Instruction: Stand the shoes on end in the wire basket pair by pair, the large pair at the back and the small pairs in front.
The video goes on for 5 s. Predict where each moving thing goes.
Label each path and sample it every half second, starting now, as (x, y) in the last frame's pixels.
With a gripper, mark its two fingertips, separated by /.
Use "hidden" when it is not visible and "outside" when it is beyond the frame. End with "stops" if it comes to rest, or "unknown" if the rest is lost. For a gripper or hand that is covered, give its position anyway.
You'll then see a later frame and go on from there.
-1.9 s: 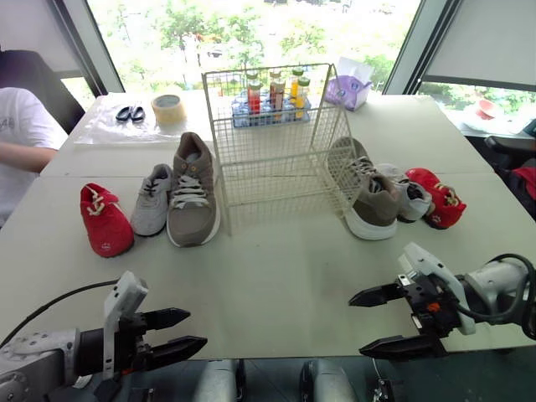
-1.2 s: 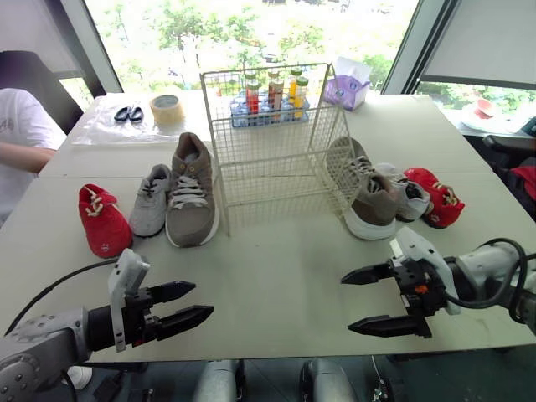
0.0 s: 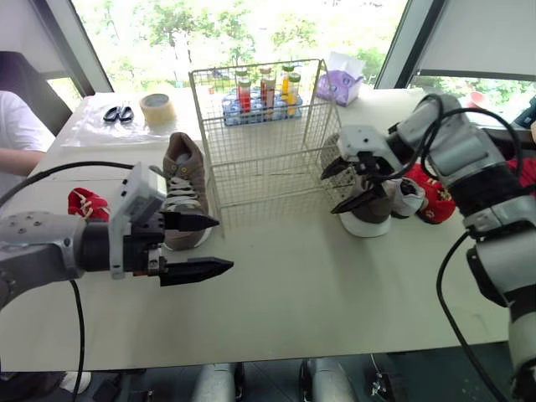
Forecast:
white wire basket: (270, 146) (269, 149) (269, 155) (267, 159) stops
large brown sneaker: (357, 185) (357, 185) (357, 185) (355, 185) (356, 185) (356, 185) (355, 185) (353, 184) (383, 129) (413, 74) (423, 4)
small white sneaker: (396, 189) (396, 189) (396, 189) (394, 189) (396, 189) (395, 189) (393, 188) (392, 187) (392, 185) (392, 183) (388, 182)
left gripper: (220, 223)/(234, 264) (210, 228)/(224, 267) (202, 232)/(216, 269) (204, 230)/(217, 267) (216, 218)/(228, 254) (232, 228)/(246, 262) (247, 243)/(264, 277) (263, 259)/(282, 291) (248, 224)/(263, 251) (233, 190)/(245, 212) (138, 2)/(152, 4)
right gripper: (321, 178)/(331, 212) (318, 190)/(321, 211) (317, 206)/(315, 216) (311, 218)/(310, 226) (324, 135)/(318, 163) (337, 134)/(329, 162) (350, 160)/(339, 182) (362, 186)/(348, 202) (402, 130)/(390, 146) (443, 74)/(431, 89) outside

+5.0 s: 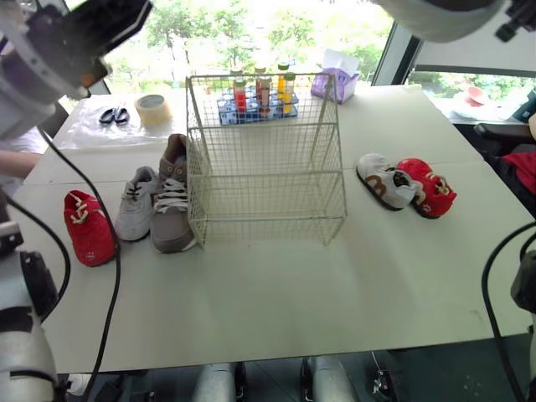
large brown sneaker: (423, 4) (323, 16) (274, 36) (224, 13) (224, 15) (261, 25) (281, 35) (303, 28) (325, 52) (320, 68) (318, 79)
large brown sneaker: (175, 195) (176, 192) (176, 192) (183, 190) (185, 189) (185, 189) (185, 189) (184, 190) stops
small white sneaker: (137, 204) (138, 201) (138, 200) (146, 197) (147, 196) (147, 196) (147, 196) (146, 196) stops
left gripper: (138, 2)/(152, 4) (166, 0)/(179, 1) (178, 27)/(188, 19) (195, 13)/(196, 5) (205, 25)/(207, 8) (224, 62)/(228, 46) (236, 71)/(244, 55) (224, 105)/(254, 99) (203, 153)/(240, 169) (195, 165)/(225, 181) (180, 149)/(200, 161)
right gripper: outside (385, 0)/(373, 0) (362, 15)/(344, 24) (481, 20)/(471, 17) (351, 23)/(352, 6) (337, 0)/(345, 0) (333, 0)/(343, 0) (346, 3)/(352, 4) (345, 17)/(332, 30) (334, 44)/(315, 78) (328, 91)/(317, 132)

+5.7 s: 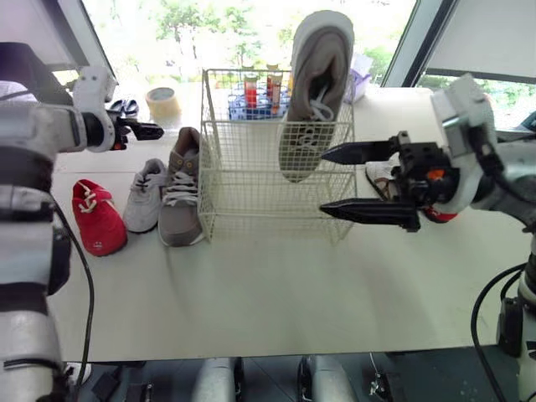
large brown sneaker: (182, 189) (181, 188) (171, 141) (179, 56) (238, 18) (238, 34) (238, 50) (237, 65) (237, 81) (237, 96) (236, 96)
left gripper: (159, 126)/(164, 133) (184, 146)/(188, 152) (167, 107)/(168, 114) (138, 35)/(138, 44) outside outside outside outside outside (250, 230)/(276, 266) (249, 225)/(274, 262)
right gripper: (321, 156)/(319, 208) (315, 188)/(308, 240) (323, 178)/(310, 227) (351, 154)/(336, 199) (395, 117)/(375, 157) (403, 132)/(381, 166) (411, 147)/(387, 175) (419, 162)/(393, 184) (427, 177)/(399, 192) (435, 192)/(405, 201) (417, 185)/(393, 197)

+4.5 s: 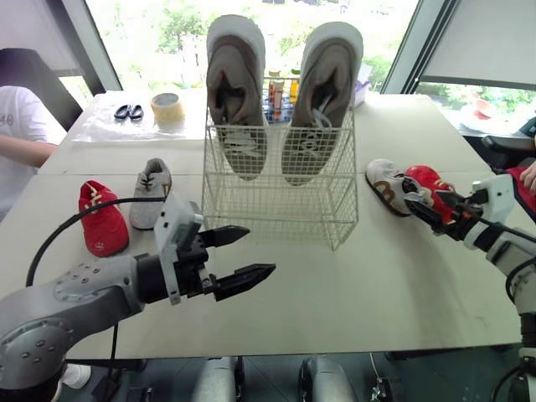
small white sneaker: (396, 188) (394, 185) (385, 170) (351, 105) (317, 40) (285, 48) (286, 50) (283, 62) (267, 58) (227, 11) (254, 9)
left gripper: (250, 230)/(276, 266) (249, 225)/(274, 262) (246, 204)/(268, 237) (238, 117)/(245, 129) (229, 30)/(222, 22) (239, 67)/(258, 66) (234, 64)/(247, 67) (208, 52)/(213, 44) (221, 63)/(227, 55) (202, 12)/(196, 9) (220, 18)/(222, 8)
right gripper: (435, 192)/(405, 201) (417, 185)/(393, 197) (396, 168)/(378, 183) (366, 109)/(349, 128) (337, 50)/(320, 74) (331, 42)/(315, 78) (333, 43)/(316, 78) (330, 54)/(314, 89) (329, 55)/(317, 83) (351, 25)/(360, 14) (345, 8)/(359, 0)

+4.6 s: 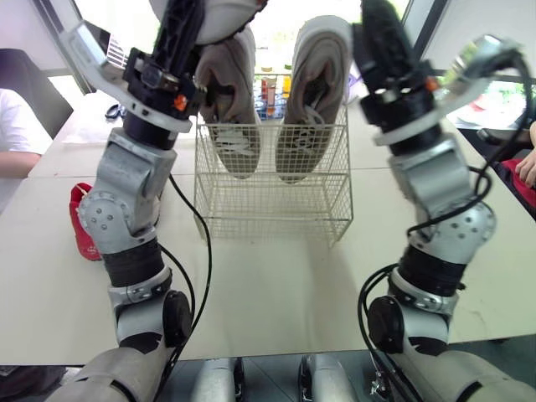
small white sneaker: (219, 2) (263, 11) (283, 19) (327, 53) (344, 99) (325, 141) (315, 157) (314, 163) (319, 165) stops
small white sneaker: (143, 197) hidden hidden (141, 195) (141, 195) (141, 195) (141, 195) (141, 195) (146, 192) (143, 193) (140, 171)
left gripper: (198, 2)/(189, 0) (225, 22)/(230, 10) (239, 41)/(250, 26) (240, 100)/(258, 98) (225, 146)/(248, 155) (203, 165)/(226, 178) (199, 173)/(221, 186) (159, 153)/(188, 163) (124, 147)/(134, 153) (148, 166)/(152, 173) (145, 153)/(149, 160)
right gripper: (355, 18)/(368, 0) (342, 5)/(357, 0) (331, 0)/(347, 0) (352, 21)/(351, 29) (356, 59)/(345, 80) (334, 100)/(326, 133) (342, 105)/(335, 140) (374, 86)/(362, 124) (323, 172)/(333, 225) (308, 198)/(315, 253) (323, 189)/(325, 240)

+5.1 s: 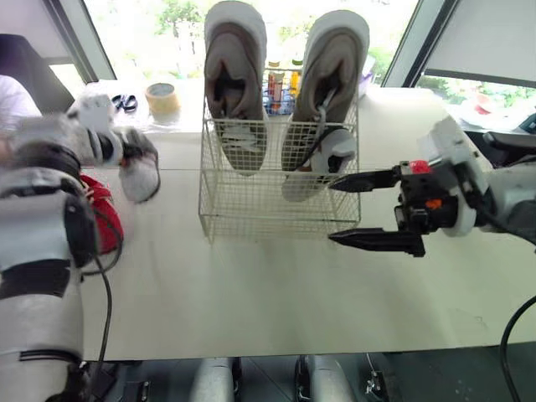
large brown sneaker: (324, 96) (324, 97) (324, 98) (324, 98) (324, 98) (324, 100) (326, 102) (327, 103) (322, 106) stops
large brown sneaker: (237, 86) (238, 89) (238, 90) (238, 90) (238, 90) (234, 93) (236, 93) (238, 94) (233, 97) stops
small white sneaker: (139, 165) (159, 119) (194, 105) (241, 112) (261, 95) (257, 143) (250, 159) (248, 161) (244, 164) stops
left gripper: (142, 148)/(146, 155) (141, 96)/(154, 95) (169, 78)/(188, 74) (221, 88)/(242, 88) (240, 75)/(265, 76) (243, 124)/(263, 126) (228, 141)/(260, 153) (203, 156)/(228, 168) (211, 194)/(234, 214) (266, 272)/(285, 318) (270, 261)/(290, 303)
right gripper: (327, 187)/(327, 237) (332, 169)/(333, 210) (335, 159)/(336, 193) (341, 169)/(341, 203) (348, 195)/(345, 232) (351, 197)/(344, 233) (350, 196)/(344, 229) (357, 194)/(349, 224) (415, 204)/(394, 215) (487, 227)/(453, 232) (471, 217)/(438, 222)

